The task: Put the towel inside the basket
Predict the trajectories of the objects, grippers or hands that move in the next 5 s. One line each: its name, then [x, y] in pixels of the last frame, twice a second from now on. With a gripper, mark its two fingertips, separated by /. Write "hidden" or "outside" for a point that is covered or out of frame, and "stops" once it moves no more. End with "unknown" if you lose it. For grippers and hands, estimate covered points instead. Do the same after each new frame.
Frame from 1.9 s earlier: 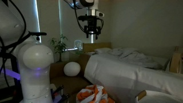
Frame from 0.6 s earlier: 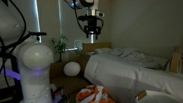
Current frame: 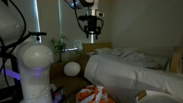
gripper: [96, 40]/[88, 38] [96, 40]/[88, 38] [100, 35]/[92, 34] [101, 37]/[93, 36] [100, 47]/[94, 46] [101, 59]/[95, 56] [100, 68]/[95, 66] [99, 72]/[94, 70] [99, 74]/[94, 71] [100, 78]/[95, 75] [99, 86]/[93, 83]

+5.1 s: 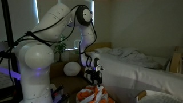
orange and white striped towel: [94, 96] [94, 96] [94, 96] [94, 97] [94, 97] [94, 97] [93, 97] [92, 96] [92, 95] [92, 93] [93, 89]
gripper: [99, 87]/[93, 84] [100, 94]/[94, 91] [100, 97]/[95, 94] [97, 101]/[91, 98] [95, 102]/[92, 100] [94, 101]/[93, 100] [93, 100]/[91, 98] [91, 96]/[90, 95] [92, 90]/[91, 90] [94, 83]/[93, 83] [96, 73]/[95, 73]

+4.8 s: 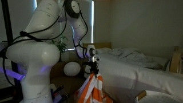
orange and white striped towel: [92, 92] [94, 86] [95, 83] [96, 83] [98, 82] [99, 78] [101, 73] [104, 66] [106, 58] [113, 50] [113, 48]
gripper: [96, 78]/[94, 77] [96, 67]/[95, 67] [97, 61]/[96, 61] [96, 62]/[95, 62] [101, 59]/[99, 59] [103, 51]/[102, 51] [106, 40]/[105, 41] [108, 29]/[107, 30] [113, 15]/[111, 17] [120, 2]/[119, 4] outside

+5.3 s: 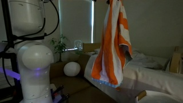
orange and white striped towel: [112, 47] [117, 38] [131, 35] [145, 36] [152, 40] [160, 49] [163, 53] [167, 57] [171, 61] [172, 65] [173, 67]
gripper: [119, 1]/[118, 3] outside outside outside outside outside outside outside outside outside outside

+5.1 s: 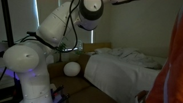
orange and white striped towel: [173, 67] [173, 68] [176, 73] [176, 78] [176, 79] [174, 78] [173, 78] [170, 80] [168, 86] [167, 91] [168, 93]
gripper: outside outside outside outside outside outside outside outside outside outside/[181, 74] outside/[180, 75]

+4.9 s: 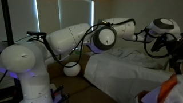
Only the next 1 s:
gripper: outside/[180, 75] outside/[181, 73] outside/[181, 65]

